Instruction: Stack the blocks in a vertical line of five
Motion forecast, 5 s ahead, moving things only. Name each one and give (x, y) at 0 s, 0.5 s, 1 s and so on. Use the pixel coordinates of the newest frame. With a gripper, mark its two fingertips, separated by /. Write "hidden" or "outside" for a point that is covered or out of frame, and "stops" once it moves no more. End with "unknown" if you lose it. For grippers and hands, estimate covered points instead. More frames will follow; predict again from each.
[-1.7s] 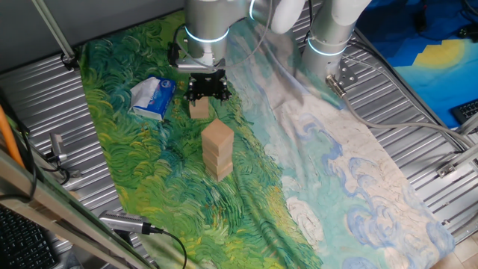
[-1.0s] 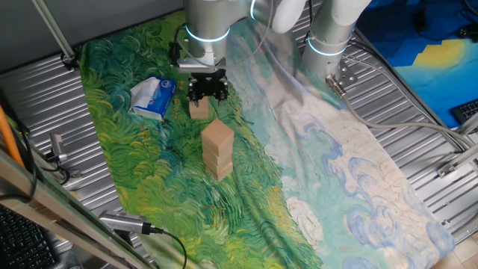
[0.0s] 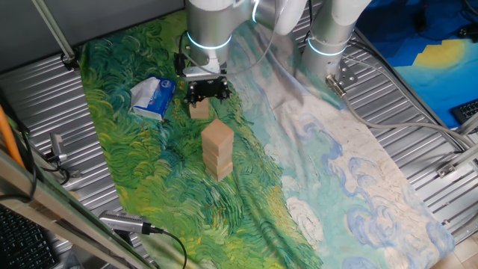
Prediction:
wooden block: (199, 107) (199, 107) (199, 107) (199, 107) (199, 107) (197, 103) (200, 95) (208, 87) (217, 82) (224, 75) (229, 71)
gripper: (220, 102)/(196, 105) (214, 95)/(190, 99) (212, 96)/(188, 99) (210, 101)/(187, 103) (209, 105)/(189, 106) (207, 102)/(190, 102) (209, 92)/(191, 92) (217, 84)/(198, 82) (225, 81)/(206, 78) (235, 73)/(216, 68) (240, 68)/(220, 62)

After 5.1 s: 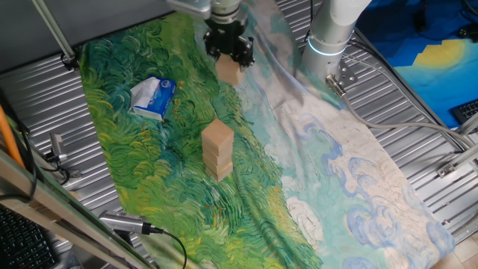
wooden block: (230, 70) (230, 71) (231, 71) (232, 70) (231, 77) (231, 84) (234, 92) (238, 102) stops
gripper: (241, 69)/(221, 62) (241, 71)/(221, 65) (243, 69)/(221, 65) (243, 69)/(221, 66) (242, 70)/(220, 67) (243, 81)/(221, 78) (246, 88)/(224, 84) (249, 99)/(226, 94) (249, 99)/(227, 93) stops

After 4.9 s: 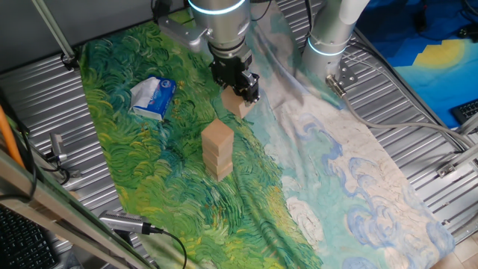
wooden block: (238, 102) (238, 102) (235, 103) (226, 107) (220, 114) (212, 122) (212, 123) (215, 125) stops
gripper: (247, 102)/(229, 91) (247, 102)/(230, 91) (248, 102)/(230, 90) (235, 108)/(216, 96) (229, 116)/(210, 103) (222, 123)/(203, 111) (221, 127)/(203, 114) (225, 126)/(207, 114) stops

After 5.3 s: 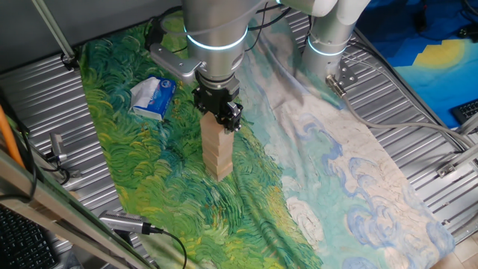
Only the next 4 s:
gripper: (227, 129)/(208, 116) (226, 130)/(208, 117) (226, 130)/(208, 117) (226, 130)/(207, 117) (226, 130)/(207, 118) (228, 130)/(206, 117) (231, 130)/(205, 114) (230, 123)/(203, 106) (217, 115)/(196, 101)

